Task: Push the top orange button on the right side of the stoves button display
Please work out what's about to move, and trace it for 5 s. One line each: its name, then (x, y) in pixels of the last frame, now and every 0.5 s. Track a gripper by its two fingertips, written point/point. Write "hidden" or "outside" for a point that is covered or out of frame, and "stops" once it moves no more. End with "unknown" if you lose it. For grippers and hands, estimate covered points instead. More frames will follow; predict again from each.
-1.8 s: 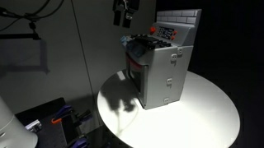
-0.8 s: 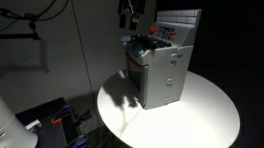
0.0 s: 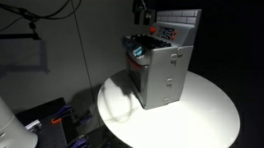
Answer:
black robot gripper: (137, 24)/(146, 25) (150, 26)/(158, 27) (159, 27)/(168, 28) (160, 27)/(169, 28) (163, 26)/(172, 27) (165, 28)/(174, 30) (167, 31)/(176, 32) (169, 32)/(177, 34) (170, 33)/(177, 35) (171, 34)/(178, 36) (171, 34)/(179, 37)

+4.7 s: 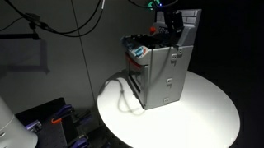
black robot gripper: (171, 34)/(179, 37) (172, 34)/(179, 37) (172, 35)/(179, 37) (173, 34)/(180, 37) (174, 34)/(181, 37) (174, 34)/(182, 37) (169, 33)/(177, 36) (159, 32)/(168, 34) (148, 31)/(159, 32) (137, 26)/(148, 26) (126, 21)/(137, 20)

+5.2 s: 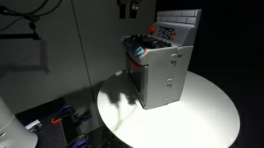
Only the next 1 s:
black robot gripper: (122, 18)/(132, 18) (119, 20)/(129, 20) (115, 21)/(126, 22)

